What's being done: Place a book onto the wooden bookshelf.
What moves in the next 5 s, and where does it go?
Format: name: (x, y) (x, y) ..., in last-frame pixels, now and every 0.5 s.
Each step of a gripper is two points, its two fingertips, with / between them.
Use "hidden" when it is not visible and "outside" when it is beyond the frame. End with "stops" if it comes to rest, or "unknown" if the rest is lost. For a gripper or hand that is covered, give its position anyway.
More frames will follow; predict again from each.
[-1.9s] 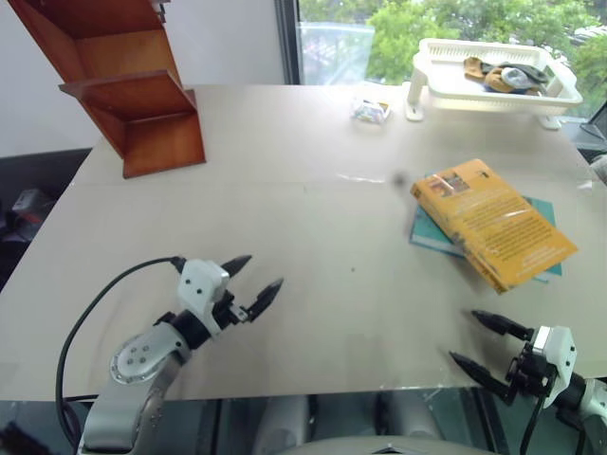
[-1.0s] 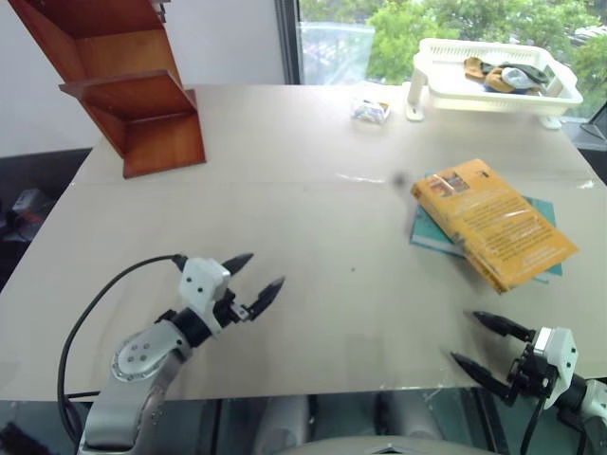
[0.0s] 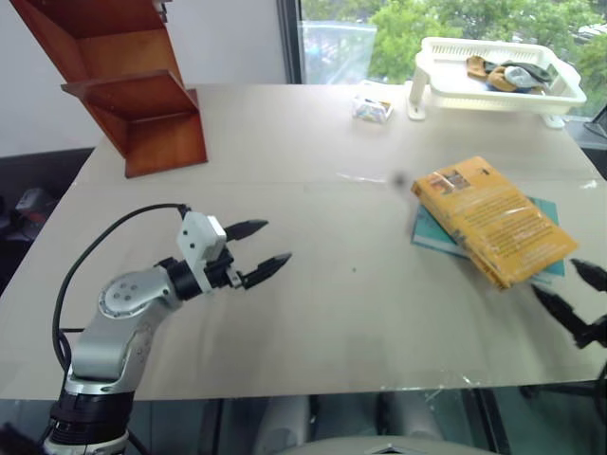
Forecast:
orange book: (492, 223) (489, 219) (487, 218) (484, 216) (484, 216) (469, 211) (443, 209) (396, 225) (360, 239) (338, 248) (331, 251)
teal book: (487, 229) (485, 228) (482, 228) (480, 227) (480, 227) (475, 225) (459, 225) (421, 231) (388, 241) (368, 249) (364, 250)
left gripper: (268, 222)/(291, 254) (276, 219)/(291, 258) (276, 203)/(292, 244) (276, 187)/(292, 229) (273, 185)/(289, 226) (268, 184)/(286, 224) (261, 184)/(280, 224) (257, 188)/(277, 228) (253, 199)/(270, 239) (248, 212)/(262, 252) (236, 221)/(250, 260)
right gripper: (570, 260)/(531, 284) (605, 216)/(582, 236) (605, 210)/(581, 227) (605, 204)/(581, 218) (605, 204)/(578, 215) (560, 211)/(537, 216) (525, 215)/(503, 217) (483, 217)/(461, 224) (464, 215)/(441, 229) (468, 207)/(444, 229) (443, 216)/(426, 247)

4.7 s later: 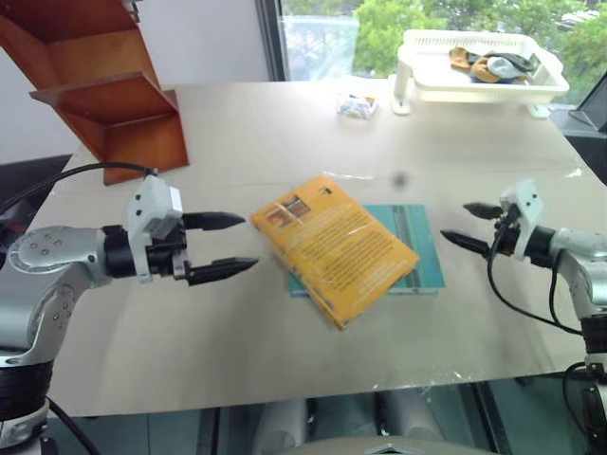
orange book: (334, 249) (329, 252) (324, 255) (323, 255) (324, 254) (324, 252) (317, 237) (293, 160) (293, 53) (209, 26) (139, 15)
left gripper: (246, 220)/(259, 260) (229, 221)/(244, 261) (213, 222)/(228, 262) (220, 231)/(234, 260) (253, 252)/(264, 258) (274, 267)/(283, 260) (275, 260)/(280, 254) (252, 190)/(256, 187) (242, 67)/(250, 81) (174, 25)/(178, 41) (116, 4)/(118, 23)
right gripper: (463, 206)/(440, 231) (430, 223)/(416, 257) (397, 241)/(392, 283) (411, 245)/(407, 291) (463, 243)/(456, 292) (484, 246)/(478, 301) (488, 244)/(480, 297) (503, 208)/(497, 255) (516, 154)/(526, 195) (522, 149)/(533, 187) (526, 142)/(540, 178)

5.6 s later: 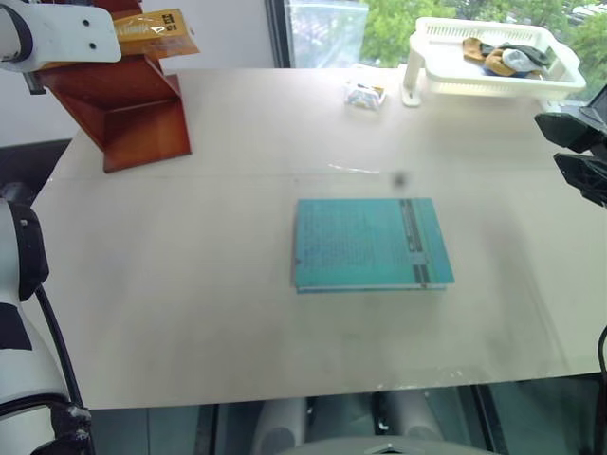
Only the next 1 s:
left gripper: (112, 27)/(114, 49) (109, 24)/(117, 56) (93, 14)/(105, 77)

